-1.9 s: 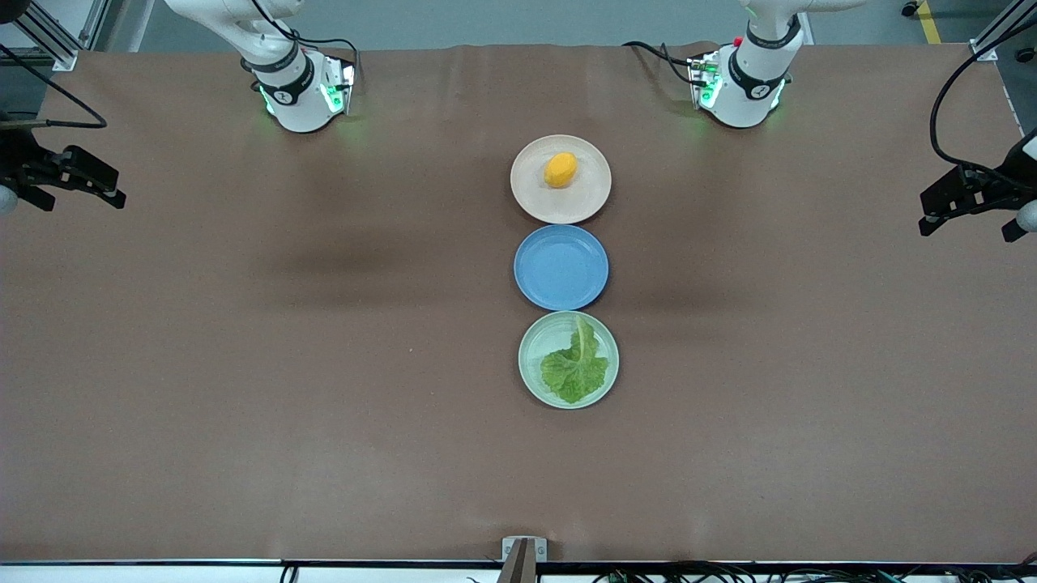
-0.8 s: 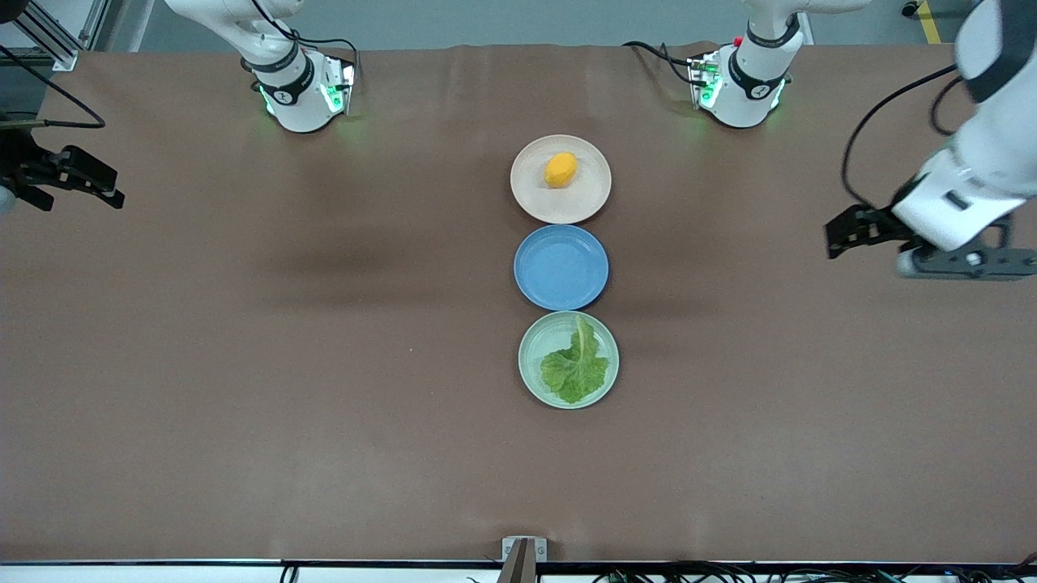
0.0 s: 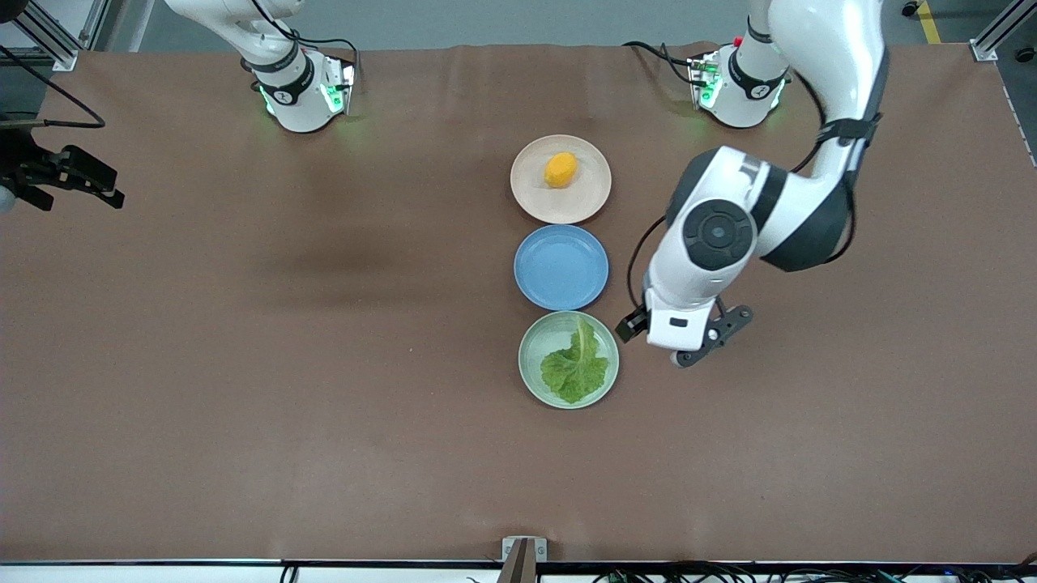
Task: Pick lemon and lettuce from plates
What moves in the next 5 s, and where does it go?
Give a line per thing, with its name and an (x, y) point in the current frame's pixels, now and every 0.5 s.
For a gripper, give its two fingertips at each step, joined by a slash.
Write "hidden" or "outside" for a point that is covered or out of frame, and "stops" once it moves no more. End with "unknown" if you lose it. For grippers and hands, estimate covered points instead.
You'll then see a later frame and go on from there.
green lettuce leaf: (575, 364) (575, 364) (575, 364) (575, 364) (575, 364) (575, 362) (590, 355) (635, 337) (681, 319) (705, 308) (721, 299)
robot's left gripper: (634, 330)/(676, 300) (579, 367)/(597, 326) (561, 381)/(569, 339) (559, 376)/(568, 336) (560, 372)/(567, 342) (561, 364)/(564, 353) (560, 363)/(560, 361) (577, 357)/(578, 354) (669, 321)/(670, 318) (710, 301)/(712, 299) (721, 292)/(722, 290)
robot's right gripper: (54, 205)/(120, 203) (56, 204)/(121, 201) (81, 233)/(141, 231) (127, 247)/(184, 248) (265, 214)/(316, 228) (418, 166)/(459, 191) (506, 158)/(537, 184) (530, 155)/(558, 179) (542, 158)/(571, 181) (545, 160)/(572, 181) (551, 170)/(569, 185)

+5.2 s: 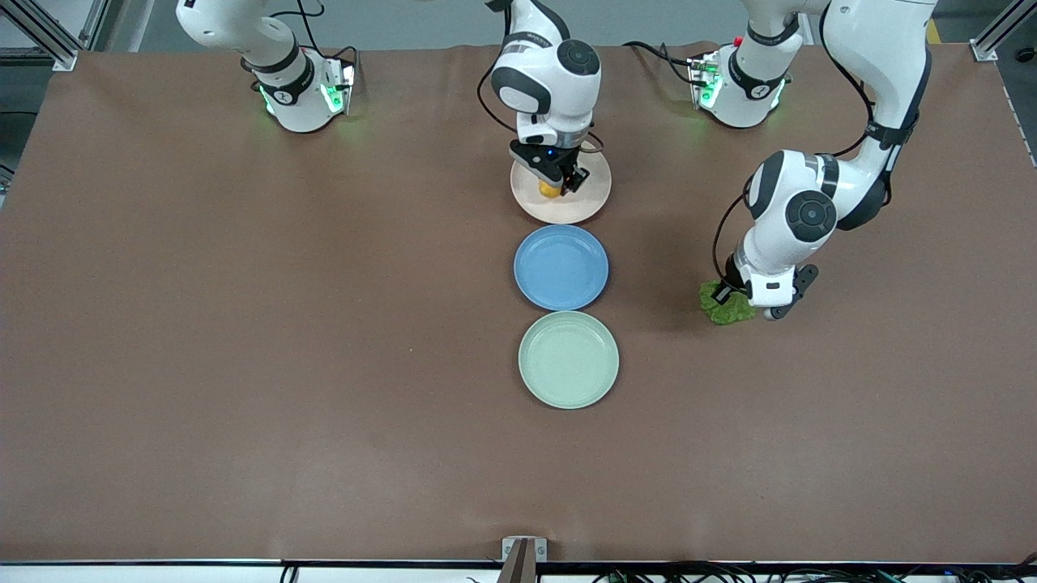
yellow lemon: (553, 181) (482, 220) (357, 282) (293, 301) stops
robot's left gripper: (720, 292)/(723, 289) (721, 312)/(740, 288) (726, 323)/(760, 301) (740, 288)/(789, 291) (792, 252)/(849, 255) (843, 227)/(906, 228) (882, 228)/(949, 229) (903, 228)/(972, 228) stops
robot's right gripper: (544, 176)/(563, 191) (469, 216)/(495, 229) (344, 280)/(372, 287) (281, 302)/(308, 303) (280, 309)/(305, 306) (286, 311)/(311, 308) (278, 310)/(316, 305) (239, 304)/(283, 297) (142, 276)/(197, 273) (84, 258)/(145, 257) (54, 252)/(116, 254)

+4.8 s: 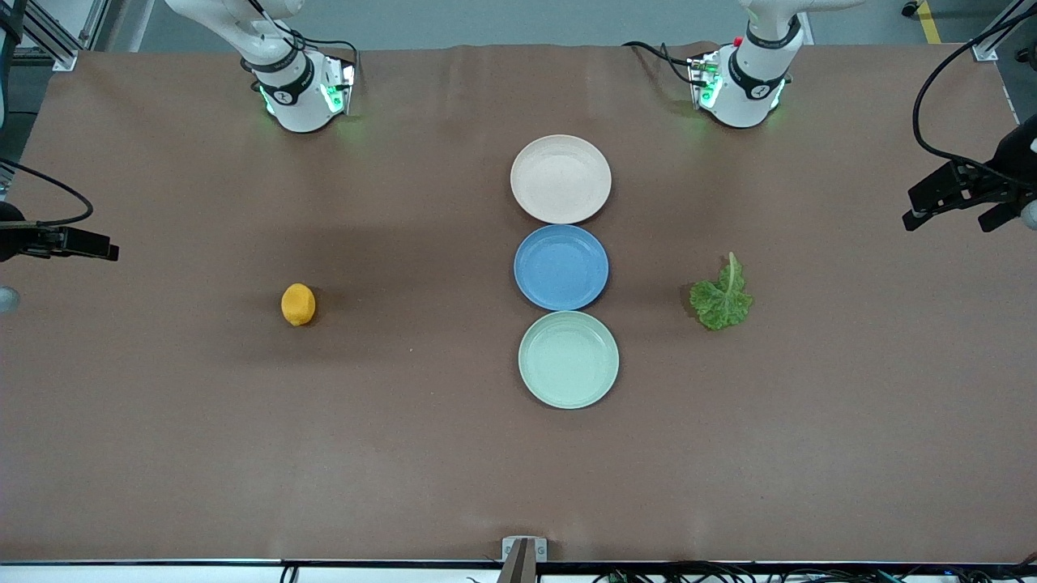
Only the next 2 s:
robot's right gripper: (54, 252)/(116, 254) (56, 253)/(118, 254) (62, 238)/(124, 239) (68, 220)/(129, 219) (73, 214)/(135, 212)

